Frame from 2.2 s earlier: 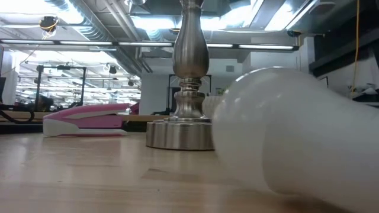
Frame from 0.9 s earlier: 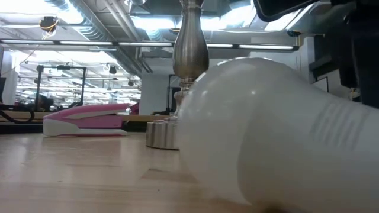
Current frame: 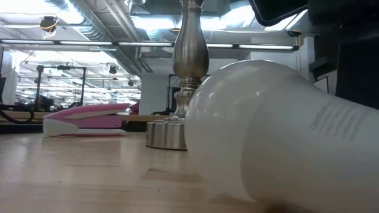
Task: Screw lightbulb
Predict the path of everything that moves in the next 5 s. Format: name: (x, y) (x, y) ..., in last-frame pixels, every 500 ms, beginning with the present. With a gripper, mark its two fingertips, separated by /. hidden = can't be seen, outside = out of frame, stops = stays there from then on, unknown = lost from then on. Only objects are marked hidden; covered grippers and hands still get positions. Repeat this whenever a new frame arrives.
white light bulb: (296, 141) (278, 141) (247, 141) (234, 141) (229, 140) (193, 137) (158, 135) (144, 135) (163, 139) (178, 140) (192, 141)
robot's right gripper: (323, 41)/(351, 125) (339, 100)/(358, 161) (312, 142)/(334, 194) (301, 131)/(327, 189) (356, 123)/outside outside/(339, 189) outside/(332, 185) outside/(311, 179) outside/(292, 171) outside/(272, 164) outside/(275, 167)

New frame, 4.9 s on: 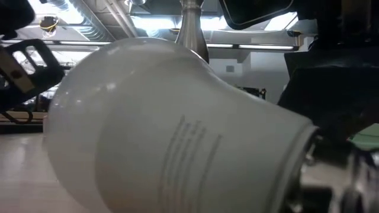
white light bulb: (189, 141) (200, 141) (211, 145) (237, 148) (250, 148) (251, 148) (252, 148) (233, 140) (192, 115) (123, 28) hidden
robot's left gripper: outside (61, 101)/(34, 72) (142, 119)/(137, 102) (144, 119)/(138, 104) (90, 126)/(70, 105) (89, 126)/(67, 106) (89, 125)/(67, 105) (90, 123)/(67, 102) (84, 24)/outside outside outside
robot's right gripper: outside/(274, 167) outside/(275, 167) (183, 26)/(274, 175) (203, 112)/(299, 204) (193, 138)/(272, 196) (211, 160)/(279, 199) (214, 164)/(275, 199) (197, 149)/(246, 184) (165, 116)/(203, 151) (98, 15)/(135, 69) outside

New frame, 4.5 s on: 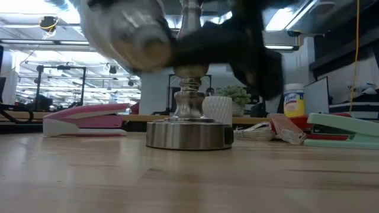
robot's right gripper: (98, 15)/(135, 69) outside outside outside outside outside outside outside outside outside outside

